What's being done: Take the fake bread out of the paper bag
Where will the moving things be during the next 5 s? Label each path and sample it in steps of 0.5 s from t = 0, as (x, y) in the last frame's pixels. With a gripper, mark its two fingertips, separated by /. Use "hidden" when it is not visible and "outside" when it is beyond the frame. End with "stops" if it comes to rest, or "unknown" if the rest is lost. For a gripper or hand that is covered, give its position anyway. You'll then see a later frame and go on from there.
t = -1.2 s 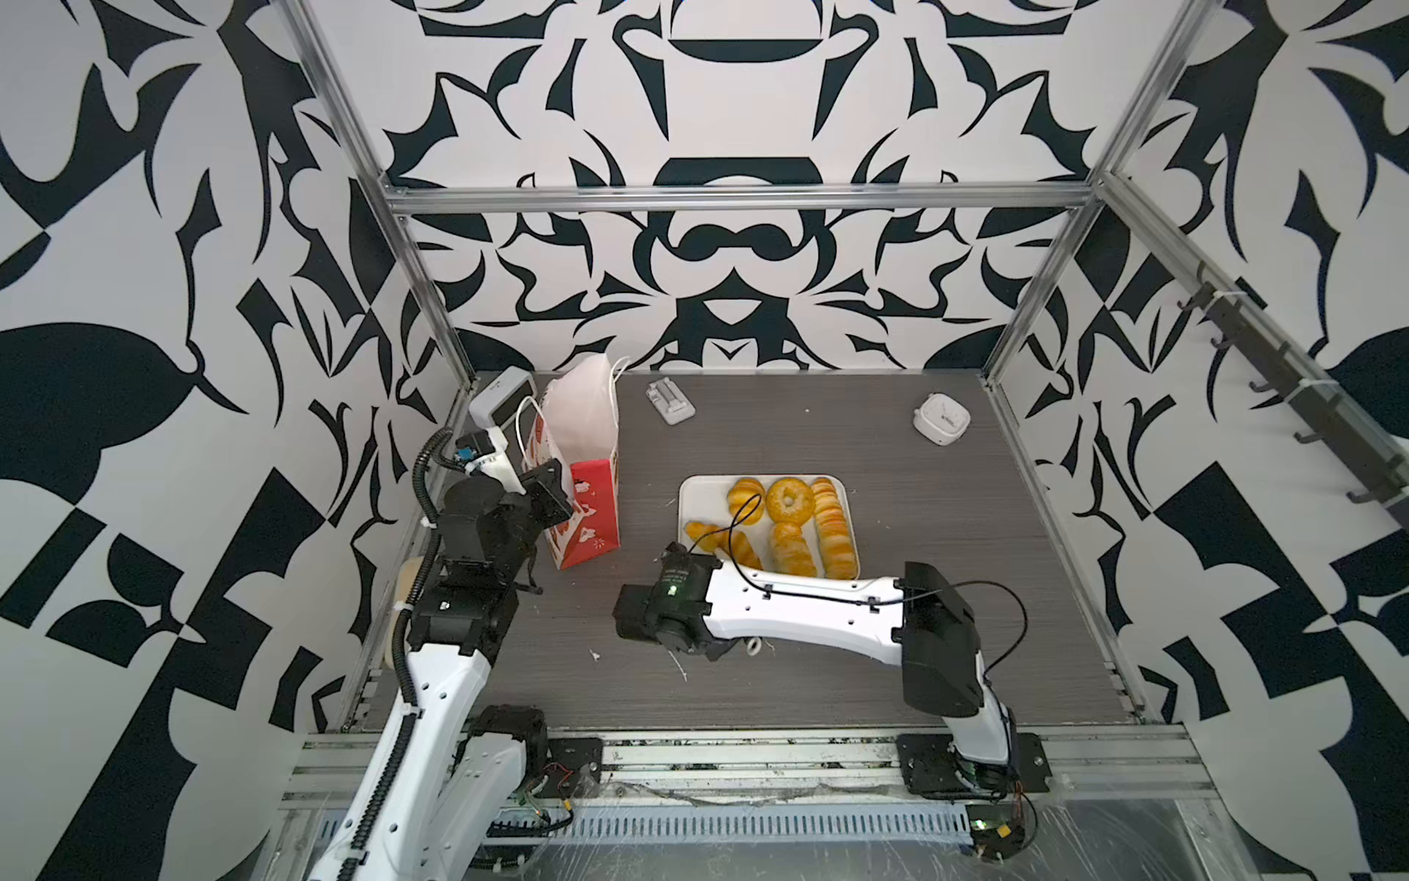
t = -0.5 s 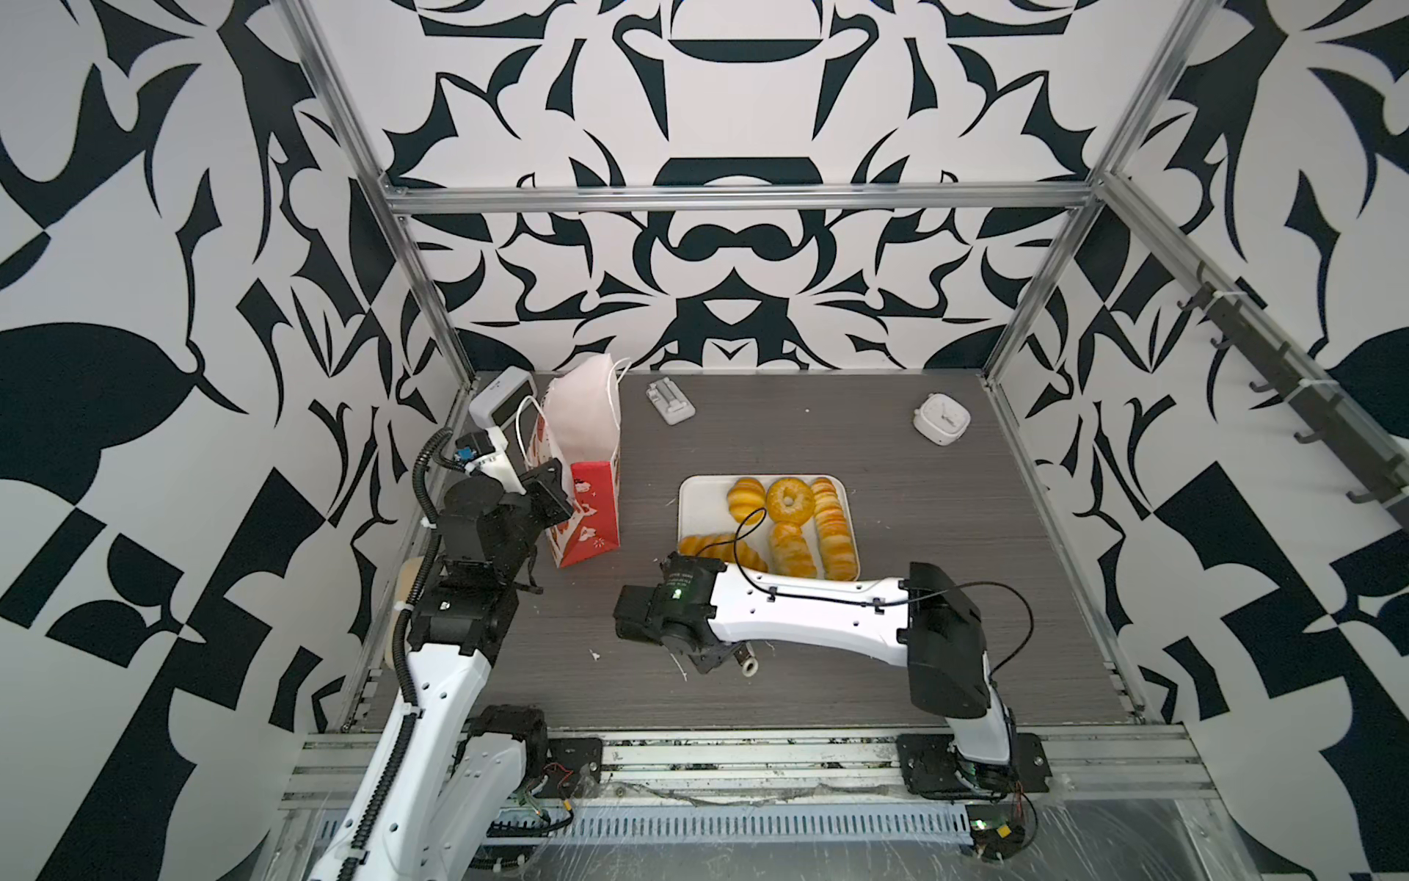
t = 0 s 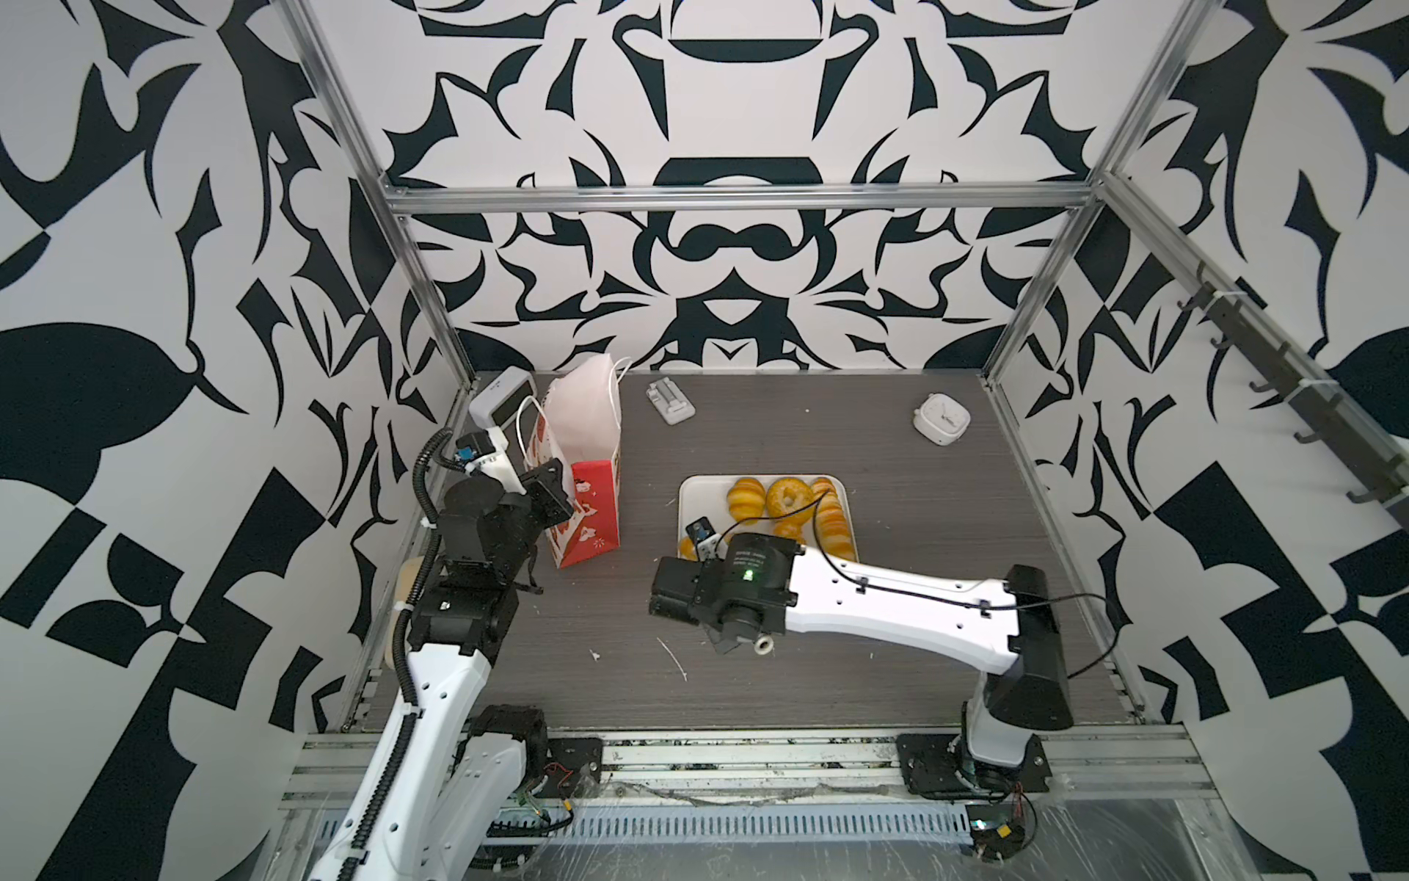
red and white paper bag: (581, 463) (586, 463) (593, 460) (600, 458) (608, 456) (637, 443) (652, 452) (652, 457) (646, 463) (631, 465) (630, 465)
metal tongs: (737, 592) (909, 555) stops
robot's left gripper: (558, 463)/(559, 463) (562, 462)/(563, 461) (565, 461)/(566, 460) (566, 461)/(568, 460) (577, 453)/(578, 453) (591, 430)/(592, 429) (604, 436)/(605, 435) (608, 440)/(609, 439) (602, 449)/(611, 444) (560, 456)/(606, 435) (467, 462)/(536, 443)
robot's right gripper: (735, 610)/(753, 600) (894, 566)/(911, 568) (901, 566)/(918, 568) (896, 562)/(929, 568) (905, 541)/(942, 551) (896, 553)/(932, 562) (886, 555)/(920, 563) (880, 556)/(913, 565) (879, 557)/(911, 566) (879, 558)/(912, 566) (901, 539)/(936, 546)

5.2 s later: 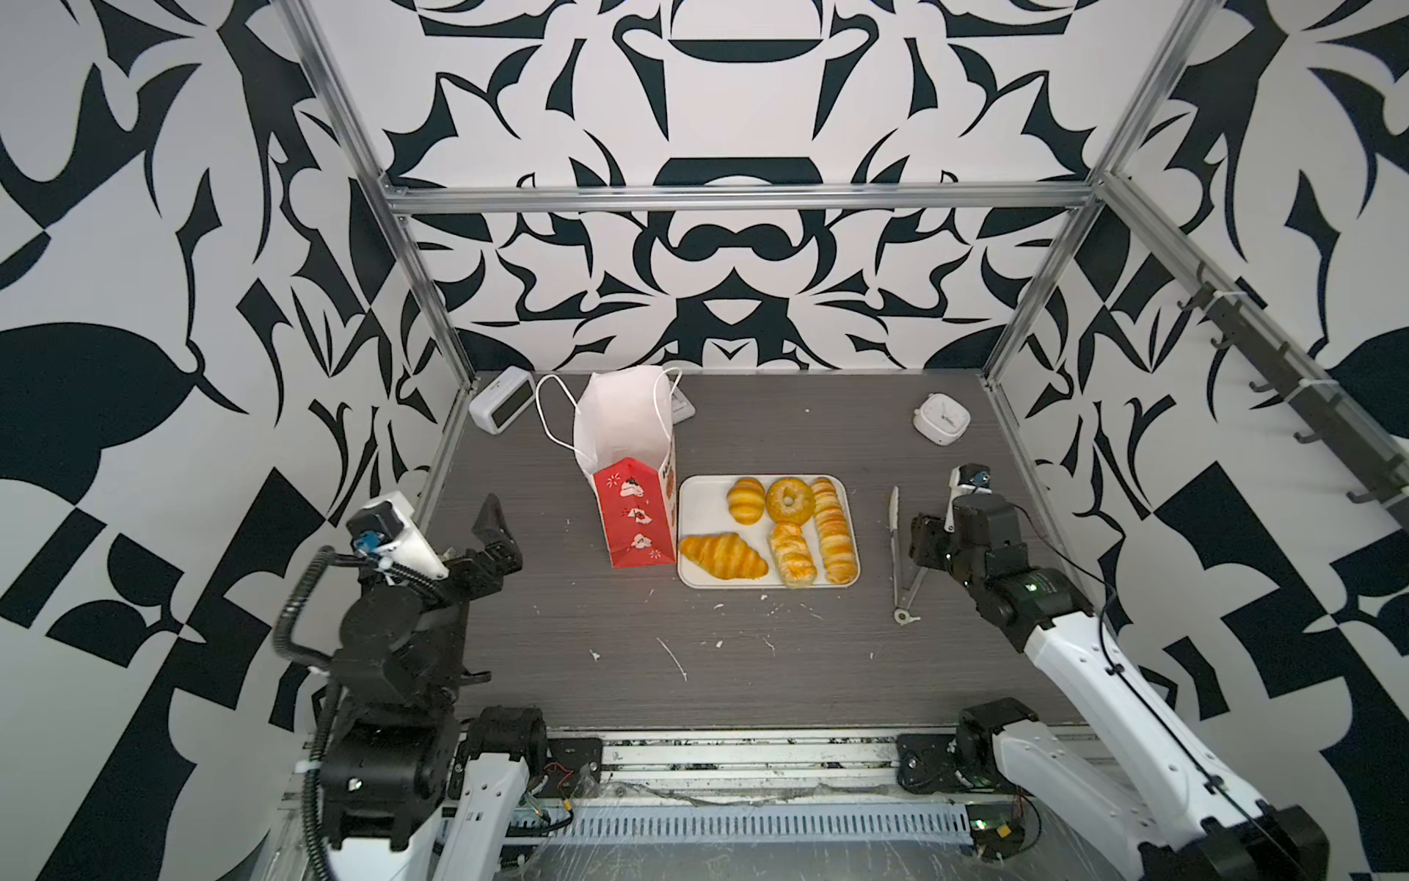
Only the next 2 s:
robot's left gripper: (419, 520)/(497, 495) (468, 543)/(529, 518) (483, 530)/(540, 512) (494, 505)/(549, 490) (494, 506)/(549, 490)
robot's right gripper: (913, 523)/(948, 530) (875, 509)/(907, 510) (893, 503)/(927, 504) stops

